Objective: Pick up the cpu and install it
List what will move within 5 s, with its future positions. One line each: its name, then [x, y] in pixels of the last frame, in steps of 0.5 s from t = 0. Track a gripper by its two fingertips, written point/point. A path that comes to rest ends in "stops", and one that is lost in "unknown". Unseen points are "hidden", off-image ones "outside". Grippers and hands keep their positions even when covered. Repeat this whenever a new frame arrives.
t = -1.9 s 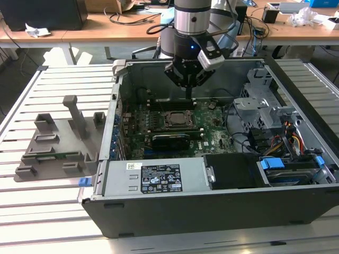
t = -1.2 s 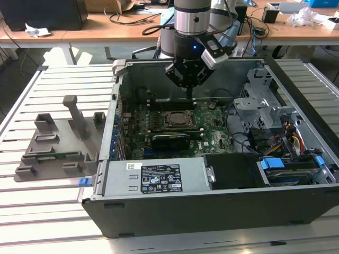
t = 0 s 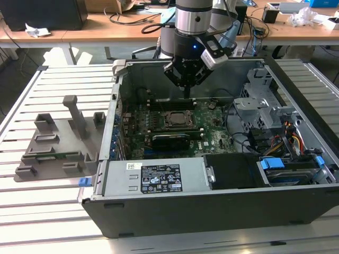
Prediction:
gripper: [186, 100]/[186, 100] [186, 98]/[186, 98] [186, 97]/[186, 97] [186, 94]/[186, 94] [186, 93]/[186, 93] [187, 91]/[186, 91] [187, 88]/[187, 88] [187, 88]/[186, 88] [186, 86]/[185, 86] [185, 86]/[185, 86] [179, 86]/[178, 86]

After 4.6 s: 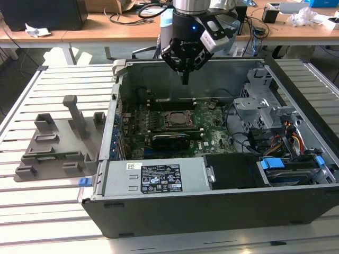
gripper: [185, 86]/[185, 86] [178, 86]/[177, 86] [171, 86]/[171, 86] [171, 86]/[171, 86] [167, 87]/[167, 87] [160, 88]/[159, 88] [156, 90]/[156, 90] [153, 93]/[153, 93] [152, 96]/[152, 97] [152, 99]/[152, 99] [152, 99]/[152, 99]

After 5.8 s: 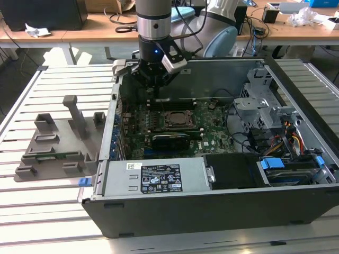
metal CPU socket lever: [162, 105] [165, 106] [169, 106] [173, 106] stops
gripper: [157, 99]/[156, 99] [162, 99]/[161, 99] [165, 99]/[165, 99] [167, 99]/[167, 99] [167, 99]/[167, 99] [167, 100]/[167, 100] [167, 101]/[167, 101] [167, 104]/[167, 104] [167, 107]/[167, 107] [170, 107]/[169, 107] [173, 107]/[172, 107]

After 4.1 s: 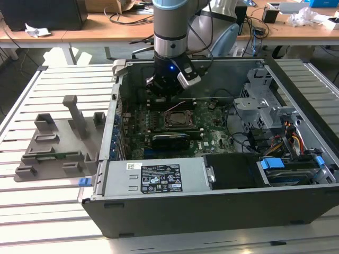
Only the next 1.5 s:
gripper: [168, 107]/[167, 107] [170, 107]/[170, 107] [173, 107]/[173, 107] [175, 108]/[175, 108]

